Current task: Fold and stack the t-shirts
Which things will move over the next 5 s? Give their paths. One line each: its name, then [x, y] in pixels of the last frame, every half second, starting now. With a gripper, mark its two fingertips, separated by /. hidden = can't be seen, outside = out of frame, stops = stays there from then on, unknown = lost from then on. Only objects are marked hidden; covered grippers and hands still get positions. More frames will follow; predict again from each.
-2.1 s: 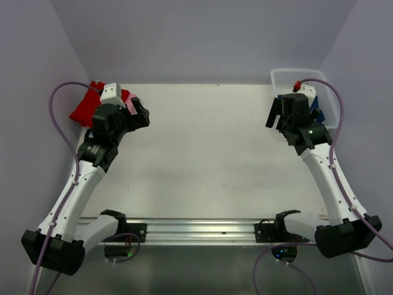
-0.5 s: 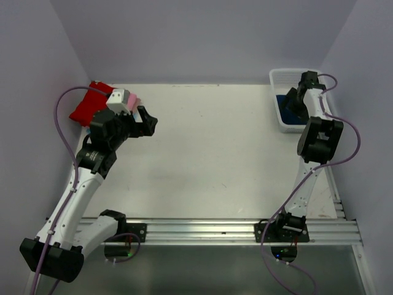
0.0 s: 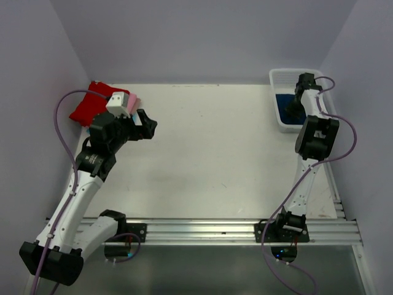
navy blue t-shirt with cartoon print: [298, 109] [288, 111] [249, 104] [216, 155] [206, 177] [202, 190] stops
robot's left gripper: [135, 122]/[156, 122] [136, 125]/[157, 125] [137, 126]/[158, 126] [135, 125]/[155, 125] [136, 126]/[156, 126] [136, 127]/[156, 126] [132, 126]/[153, 126] [147, 142]/[164, 143] [190, 199]/[204, 211] [186, 207]/[203, 222] [192, 207]/[201, 214]
robot's right gripper: [287, 118]/[289, 119] [291, 108]/[291, 109] [252, 103]/[252, 103] [223, 149]/[224, 149] [211, 170]/[212, 170] [237, 137]/[242, 138] [266, 140]/[266, 140] [277, 128]/[277, 128] [269, 124]/[271, 125] [252, 127]/[259, 129] [255, 134]/[260, 135]

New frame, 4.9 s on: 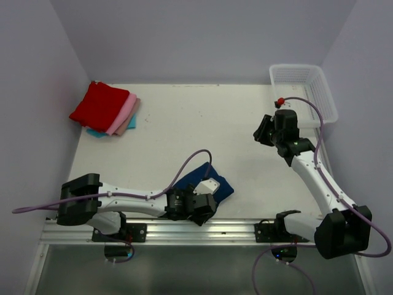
navy blue t-shirt with cartoon print: [201, 192] [201, 187] [200, 181] [187, 169] [185, 151] [185, 151] [185, 150] [184, 150] [184, 149] [186, 150] [188, 150]
robot's left gripper: [190, 205]/[203, 215] [198, 195]/[198, 195] [178, 151]/[178, 151] [169, 134]/[169, 134] [184, 116]/[184, 116] [182, 122]/[196, 124] [170, 149]/[189, 150] [164, 187]/[183, 187] [160, 182]/[179, 180] [171, 177]/[171, 177] [158, 158]/[158, 158]
robot's right gripper: [255, 134]/[260, 135] [254, 146]/[256, 146] [241, 170]/[243, 170] [234, 180]/[236, 180] [216, 165]/[225, 163] [201, 141]/[212, 139] [194, 148]/[203, 146] [197, 148]/[197, 148] [198, 148]/[198, 148] [200, 150]/[200, 150] [210, 131]/[210, 131]

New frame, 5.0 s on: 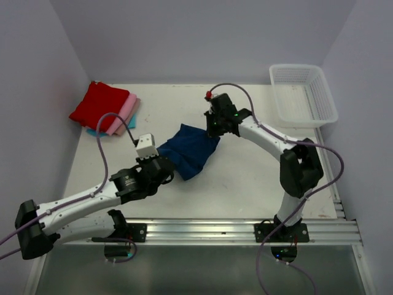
navy blue t-shirt with cartoon print: [188, 150] [180, 163] [162, 177] [155, 181] [156, 181] [155, 181] [154, 181] [154, 181] [155, 181] [154, 181] [168, 182]
robot's left gripper: [161, 160]/[161, 160] [130, 148]/[130, 148] [124, 139]/[124, 139] [127, 137]/[127, 137] [125, 139]/[125, 139] [121, 141]/[121, 141] [119, 141]/[119, 141] [120, 142]/[120, 142] [122, 143]/[122, 143] [120, 144]/[120, 144] [127, 150]/[127, 150]
robot's right gripper: [208, 134]/[208, 134] [244, 123]/[244, 123] [243, 161]/[253, 162] [205, 175]/[211, 174] [177, 201]/[182, 199] [176, 211]/[181, 207] [177, 214]/[182, 211] [181, 212]/[186, 208] [182, 207]/[186, 203] [185, 205]/[186, 204] [192, 185]/[192, 185]

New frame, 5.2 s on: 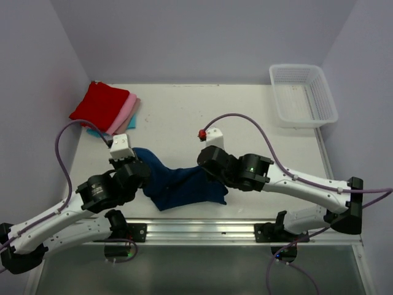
navy blue t-shirt with cartoon print: [180, 183] [211, 181] [220, 177] [224, 173] [217, 163] [201, 142] [195, 125] [202, 132] [210, 141] [214, 142] [219, 142]
robot's left gripper: [135, 156]/[135, 156] [147, 171]/[147, 171] [146, 168]/[146, 168] [168, 178]/[168, 178] [148, 141]/[148, 141] [143, 108]/[143, 108] [139, 74]/[139, 74] [133, 94]/[133, 94] [146, 129]/[146, 129] [146, 132]/[146, 132] [144, 138]/[144, 138]
robot's right gripper: [207, 166]/[207, 166] [254, 147]/[254, 147] [267, 138]/[267, 138] [265, 138]/[265, 138] [262, 141]/[262, 141] [261, 142]/[261, 142] [267, 138]/[267, 138] [294, 115]/[294, 115] [289, 113]/[289, 113] [285, 112]/[285, 112] [280, 114]/[280, 114]

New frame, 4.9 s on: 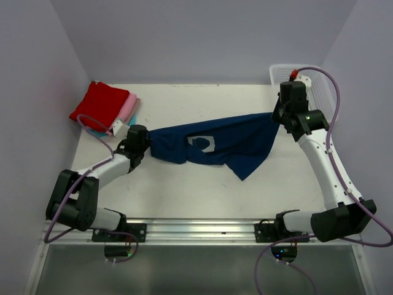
navy blue t-shirt with cartoon print: [218, 143] [223, 141] [223, 141] [223, 141] [223, 141] [214, 140] [200, 142] [199, 139] [206, 116] [207, 89] [209, 100]
robot's left gripper: [144, 139]/[144, 139] [137, 135]/[151, 123] [154, 137]/[160, 135] [161, 143]/[167, 143] [164, 142]/[164, 142] [143, 93]/[143, 93] [121, 94]/[121, 94] [115, 60]/[115, 60] [160, 18]/[160, 18] [138, 40]/[138, 40] [87, 13]/[87, 13]
robot's right gripper: [280, 114]/[280, 114] [278, 114]/[278, 114] [277, 114]/[277, 114] [277, 115]/[277, 115] [277, 115]/[277, 115] [276, 114]/[276, 114] [279, 109]/[279, 109] [297, 84]/[297, 84] [287, 52]/[287, 52] [283, 47]/[283, 47] [332, 30]/[332, 30]

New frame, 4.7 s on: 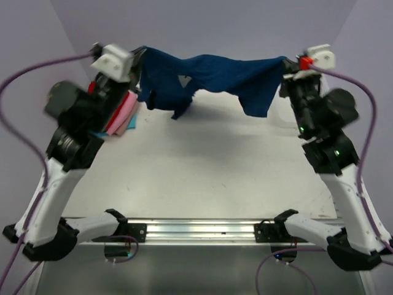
navy blue t-shirt with cartoon print: [206, 80] [211, 114] [196, 112] [184, 113] [202, 127] [197, 88] [202, 100] [201, 165] [199, 152] [196, 134] [194, 146]
robot's left gripper: [142, 45]/[142, 45] [134, 1]/[134, 1] [131, 47]/[131, 47] [61, 60]/[61, 60] [132, 36]/[132, 36] [99, 48]/[99, 48] [68, 63]/[68, 63] [60, 72]/[60, 72] [122, 110]/[122, 110] [98, 86]/[98, 86] [82, 93]/[82, 93]
robot's right gripper: [287, 57]/[287, 57] [289, 26]/[289, 26] [272, 51]/[272, 51] [334, 68]/[334, 68] [286, 51]/[286, 51] [293, 57]/[293, 57] [364, 62]/[364, 62] [351, 68]/[351, 68] [270, 114]/[270, 114] [295, 93]/[295, 93] [320, 96]/[320, 96]

